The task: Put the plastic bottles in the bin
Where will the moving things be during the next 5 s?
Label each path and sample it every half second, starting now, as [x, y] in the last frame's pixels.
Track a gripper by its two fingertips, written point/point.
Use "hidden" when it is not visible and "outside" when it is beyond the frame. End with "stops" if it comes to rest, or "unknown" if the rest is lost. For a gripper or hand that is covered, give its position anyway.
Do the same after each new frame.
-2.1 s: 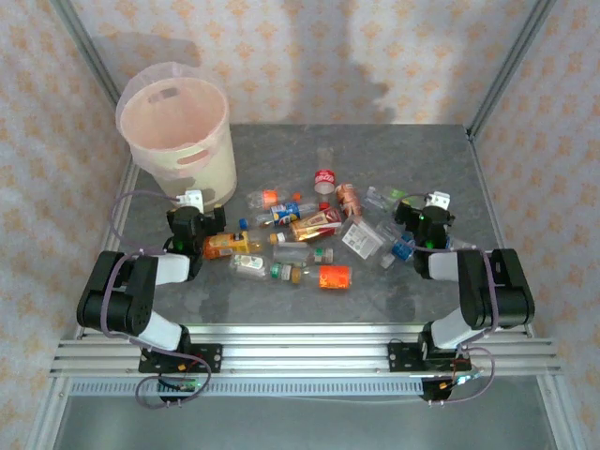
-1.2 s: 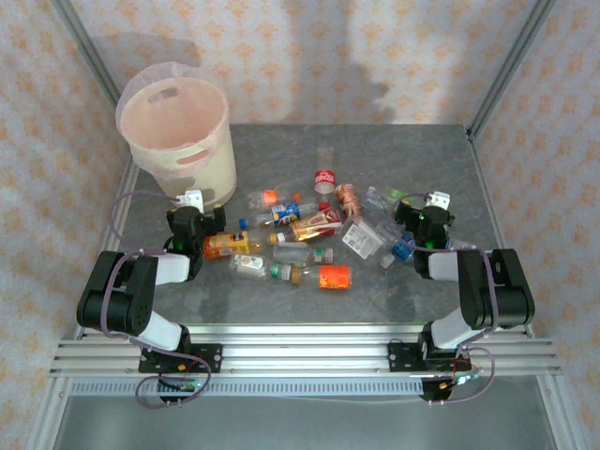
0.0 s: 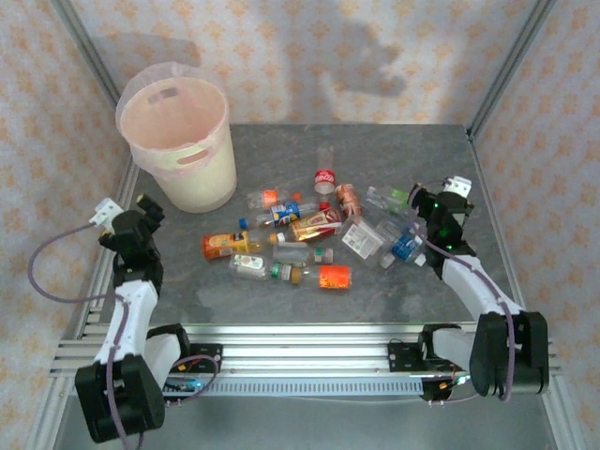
cream bin with plastic liner: [180, 141] [180, 141] [180, 141] [191, 139] [207, 138] [219, 137] [233, 137] [239, 137] stops
small bottle with orange cap: [271, 198] [271, 198] [271, 198] [271, 198] [272, 198] [279, 196] [289, 193] [293, 192] stops
robot's left gripper: [112, 226]/[140, 200] [99, 203]/[117, 174] [105, 178]/[117, 150] [131, 147]/[142, 128] [152, 144]/[165, 128] [169, 142]/[183, 128] [184, 140]/[198, 128] [191, 136]/[206, 124] [196, 138]/[210, 127] [189, 142]/[203, 128] [138, 164]/[151, 144]
robot's right gripper: [423, 187]/[456, 199] [428, 189]/[461, 203] [427, 190]/[460, 204] [412, 190]/[445, 202] [409, 189]/[442, 201] [411, 187]/[444, 201] [410, 192]/[442, 207] [404, 200]/[433, 212] [384, 222]/[408, 229] [339, 255]/[368, 249] [317, 280]/[344, 258]

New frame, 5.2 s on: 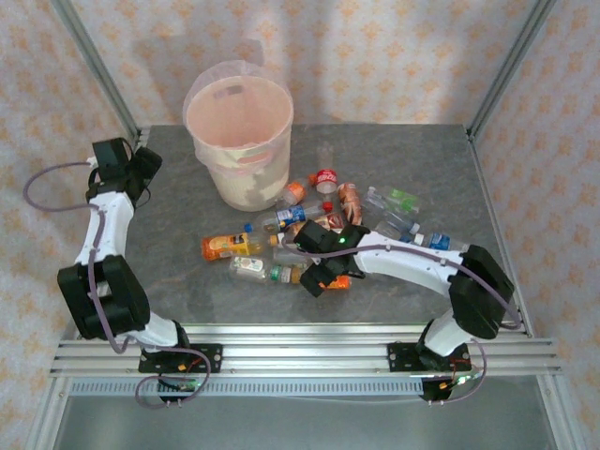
clear bottle with wide orange label: [324, 277] [324, 277] [323, 285] [324, 286] [322, 267] [310, 233] [299, 199] [295, 190] [294, 188] [279, 143] [249, 98]
robot's left gripper: [137, 181]/[151, 159] [119, 184]/[136, 161] [118, 189]/[136, 165] [117, 189]/[135, 165] [131, 169]/[155, 148] [241, 162]/[267, 161] [281, 166]/[304, 171] [290, 164]/[305, 167] [291, 162]/[297, 163] [267, 114]/[274, 114] [223, 49]/[233, 47]
robot's right gripper: [315, 283]/[339, 258] [316, 289]/[338, 264] [319, 298]/[337, 277] [325, 297]/[331, 290] [323, 268]/[332, 260] [306, 215]/[318, 209] [297, 208]/[308, 202] [292, 204]/[304, 199] [286, 202]/[298, 197] [275, 199]/[309, 184] [298, 190]/[335, 183]

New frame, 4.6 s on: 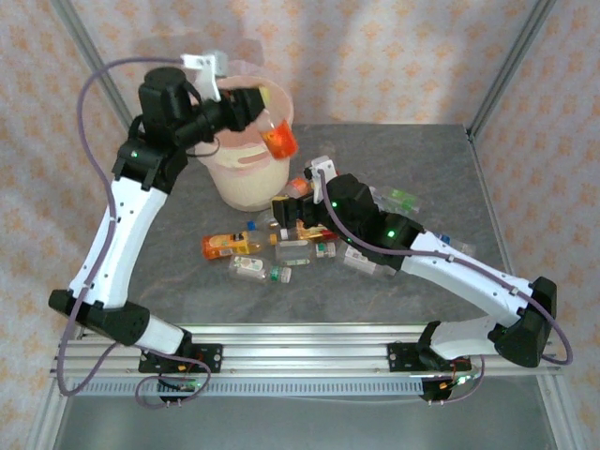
clear bottle with wide orange label: [276, 131] [242, 90] [249, 112] [256, 133] [261, 146] hidden hidden hidden hidden hidden hidden
robot's left gripper: [255, 93]/[264, 93] [223, 57]/[233, 54] [236, 102]/[247, 101] [240, 121]/[255, 120] [228, 95]/[259, 92] [198, 119]/[236, 118] [179, 208]/[216, 202] [196, 278]/[222, 256] [218, 276]/[240, 251] [228, 271]/[250, 246] [234, 273]/[251, 253]
robot's right gripper: [278, 199]/[312, 184] [304, 187]/[343, 183] [345, 185]/[385, 194] [361, 189]/[398, 203] [360, 189]/[398, 203] [363, 189]/[400, 203] [332, 214]/[370, 215] [319, 225]/[355, 222] [319, 227]/[355, 223] [324, 226]/[360, 222] [325, 225]/[362, 221]

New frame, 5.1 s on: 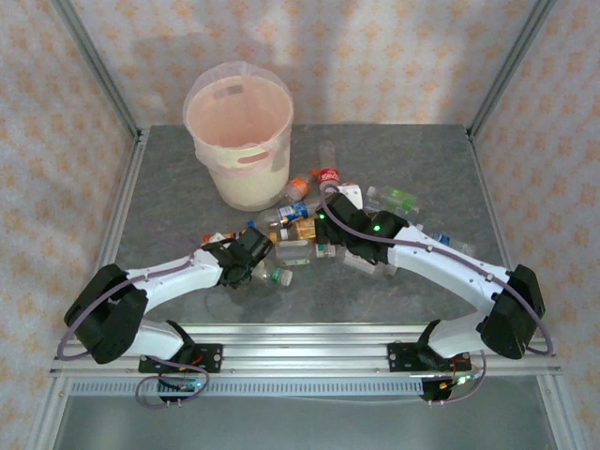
clear bottle with white label and green neck: [260, 270] [257, 275] [253, 282] [245, 261] [230, 188] [229, 92] [239, 111] [243, 124] hidden hidden hidden
robot's left gripper: [236, 272]/[251, 254] [236, 278]/[255, 256] [238, 276]/[250, 263] [226, 247]/[239, 232] [207, 154]/[226, 143] [204, 50]/[226, 42] [234, 77]/[253, 76] [233, 97]/[253, 98] [226, 98]/[259, 100] [199, 89]/[239, 88] [198, 133]/[240, 132]
robot's right gripper: [326, 225]/[362, 221] [328, 224]/[364, 220] [336, 218]/[374, 217] [350, 212]/[388, 216] [367, 209]/[404, 220] [378, 214]/[412, 229] [384, 224]/[416, 241] [371, 241]/[403, 255] [364, 238]/[395, 251] [350, 230]/[382, 240] [346, 229]/[377, 238]

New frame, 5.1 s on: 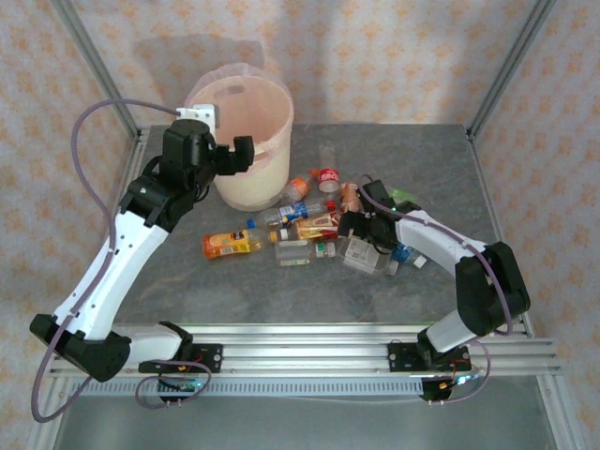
large square clear bottle: [366, 256] [362, 265] [358, 275] [357, 278] [357, 278] [357, 278] [357, 279] [357, 280] [355, 276] [340, 231] [327, 194]
robot's left gripper: [201, 140]/[243, 139] [201, 149]/[242, 148] [209, 156]/[250, 157] [212, 157]/[253, 158] [212, 158]/[253, 159] [210, 159]/[251, 160] [210, 160]/[251, 161] [210, 160]/[251, 161] [207, 159]/[248, 159] [224, 153]/[263, 154] [269, 172]/[302, 179]
robot's right gripper: [346, 229]/[377, 238] [346, 236]/[376, 248] [343, 251]/[373, 262] [344, 264]/[376, 269] [334, 266]/[367, 258] [337, 273]/[368, 258] [338, 276]/[368, 261] [338, 280]/[367, 266] [340, 270]/[361, 262] [329, 230]/[352, 221] [314, 201]/[337, 188]

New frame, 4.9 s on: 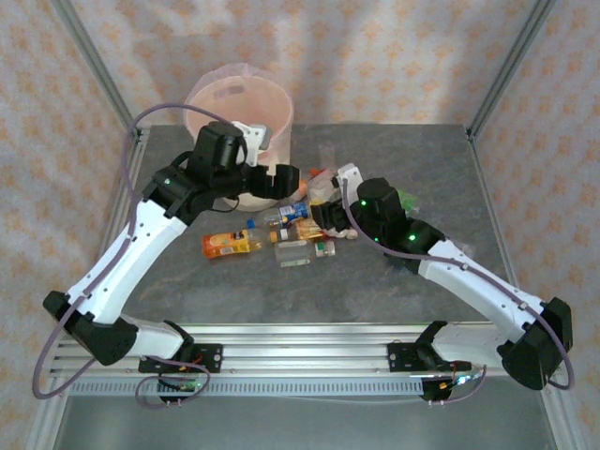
large square clear bottle: [327, 195] [325, 189] [324, 189] [324, 188] [310, 164] [251, 89] hidden hidden hidden hidden hidden
robot's left gripper: [262, 169]/[296, 175] [287, 176]/[316, 186] [304, 182]/[329, 191] [311, 184]/[323, 189] [300, 165]/[314, 170] [215, 69]/[235, 70] [218, 81]/[236, 81] [223, 112]/[239, 115] [220, 121]/[244, 127] [217, 104]/[249, 110] [202, 117]/[246, 123]
robot's right gripper: [316, 203]/[338, 191] [310, 196]/[333, 183] [309, 197]/[331, 184] [308, 196]/[331, 184] [315, 197]/[348, 181] [328, 197]/[363, 188] [349, 190]/[387, 192] [388, 194]/[425, 209] [402, 219]/[436, 236] [387, 230]/[419, 244] [390, 233]/[419, 250]

